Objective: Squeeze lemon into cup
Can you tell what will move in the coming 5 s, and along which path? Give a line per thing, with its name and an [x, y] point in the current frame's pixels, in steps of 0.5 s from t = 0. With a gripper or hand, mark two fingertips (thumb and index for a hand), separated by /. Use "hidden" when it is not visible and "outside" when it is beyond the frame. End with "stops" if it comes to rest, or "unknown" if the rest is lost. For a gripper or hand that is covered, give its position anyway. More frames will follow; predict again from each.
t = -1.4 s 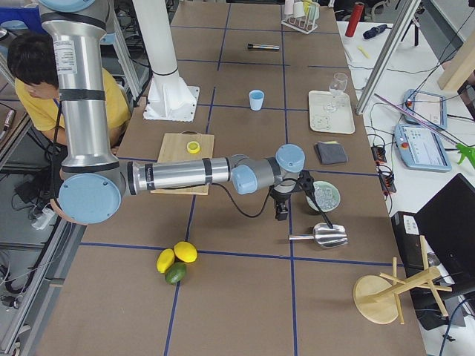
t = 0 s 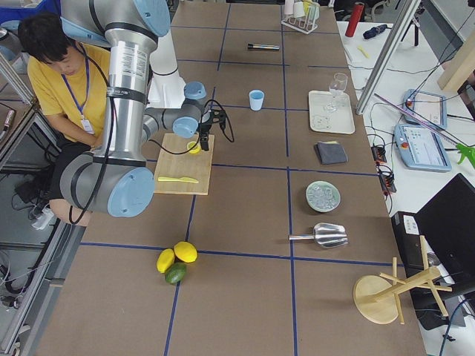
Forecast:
yellow lemon slice: [193, 147] [193, 147] [194, 147] [195, 148] [196, 147] [197, 146] [198, 145] [201, 140] [209, 131] [221, 119] [243, 99]
robot's right gripper: [207, 134]/[207, 150] [199, 135]/[198, 150] [196, 137]/[194, 151] [194, 139]/[193, 153] [193, 140]/[192, 154] [195, 142]/[194, 152] [196, 143]/[195, 151] [197, 141]/[196, 149] [202, 136]/[201, 144] [222, 115]/[220, 123] [249, 90]/[247, 98]

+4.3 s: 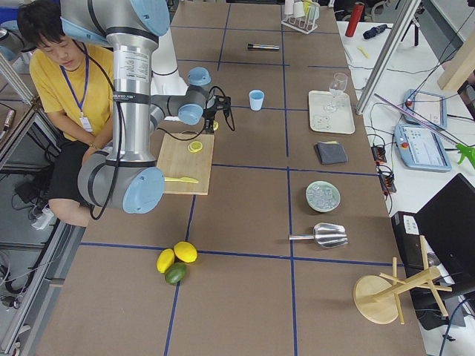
yellow lemon slice: [214, 125] [236, 106] [258, 86] hidden hidden hidden hidden hidden hidden hidden hidden
robot's left gripper: outside outside outside outside outside outside outside/[271, 5] [274, 26]/[270, 31] [270, 41]/[267, 47] [269, 46]/[267, 51] [270, 47]/[269, 49]
robot's right gripper: [213, 124]/[212, 132] [241, 97]/[240, 104] [257, 85]/[255, 92] [259, 87]/[257, 94] [257, 88]/[255, 96] [256, 87]/[253, 98] [256, 86]/[253, 99] [261, 104]/[259, 119] [262, 111]/[262, 126] stops

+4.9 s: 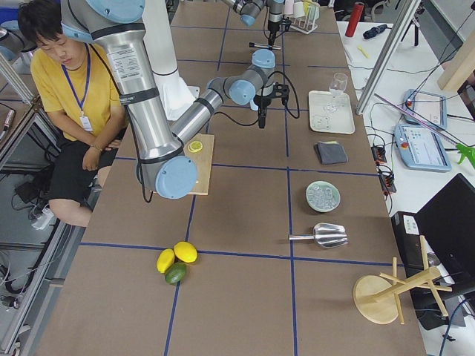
steel muddler with black tip: [265, 46] [268, 48] [268, 52] [266, 55] [269, 53] [267, 61] [264, 68] [262, 76] hidden hidden [261, 75]
hand on the left: [119, 142]/[118, 147] [119, 142]/[118, 147] [119, 141]/[118, 147] [120, 141]/[118, 146] outside outside outside outside outside [89, 139]/[88, 147] outside
hand on the right: [83, 164]/[86, 170] [83, 164]/[86, 170] [82, 163]/[84, 169] [81, 162]/[83, 168] [84, 164]/[87, 170] [84, 163]/[87, 169] [84, 163]/[86, 169] [82, 162]/[85, 168] [70, 148]/[74, 155] [64, 123]/[67, 128] [69, 78]/[66, 69]
robot's left gripper: [270, 47]/[269, 49] [274, 45]/[272, 46] [276, 53]/[274, 55] [274, 53]/[270, 54] [278, 47]/[273, 48] [275, 57]/[271, 59] [272, 65]/[268, 67] [267, 70]/[263, 72] [266, 77]/[262, 79] [265, 80]/[261, 82] [264, 77]/[261, 78]
robot's right gripper: [262, 112]/[261, 127] [262, 112]/[261, 127] [265, 114]/[264, 130] [272, 123]/[271, 139] [279, 131]/[278, 147] stops

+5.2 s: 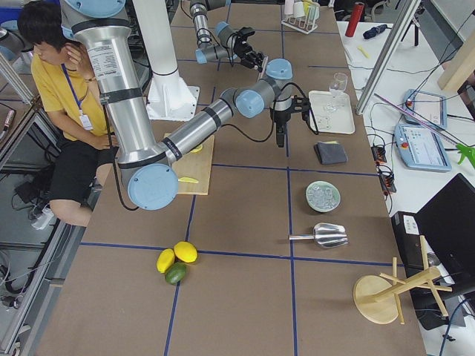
steel muddler with black tip: [261, 75] [276, 63] [291, 52] [288, 46] [276, 44] [269, 42] [267, 43] [264, 44] [261, 45] [259, 46] [258, 48]
hand on the right: [71, 59]/[66, 46] [72, 60]/[68, 46] [72, 60]/[69, 47] [74, 60]/[71, 47] [76, 61]/[74, 48] [76, 61]/[74, 49] [75, 68]/[73, 59] [74, 103]/[75, 98] [73, 137]/[77, 138] [72, 161]/[79, 165] [73, 162]/[80, 165]
robot's left gripper: [266, 68]/[262, 70] [280, 45]/[276, 47] [301, 46]/[299, 48] [293, 43]/[291, 45] [281, 42]/[281, 44] [273, 41]/[273, 43] [271, 41]/[271, 44] [270, 42]/[270, 44] [266, 43]/[266, 46] [261, 48]/[261, 51] [260, 49]/[260, 51]

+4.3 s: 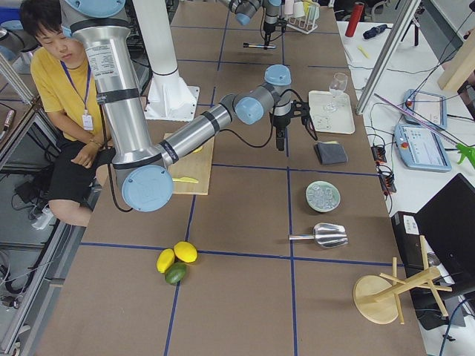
robot's left gripper: [263, 47]/[262, 49] [260, 48]/[260, 51] [261, 46]/[260, 52] [266, 36]/[264, 43] [276, 13]/[272, 19] outside outside outside stops
robot's right gripper: [282, 133]/[281, 150] [282, 133]/[281, 150] [282, 134]/[280, 151] [280, 138]/[279, 155] [277, 162]/[279, 181] [288, 198]/[291, 221] [290, 205]/[292, 229] stops

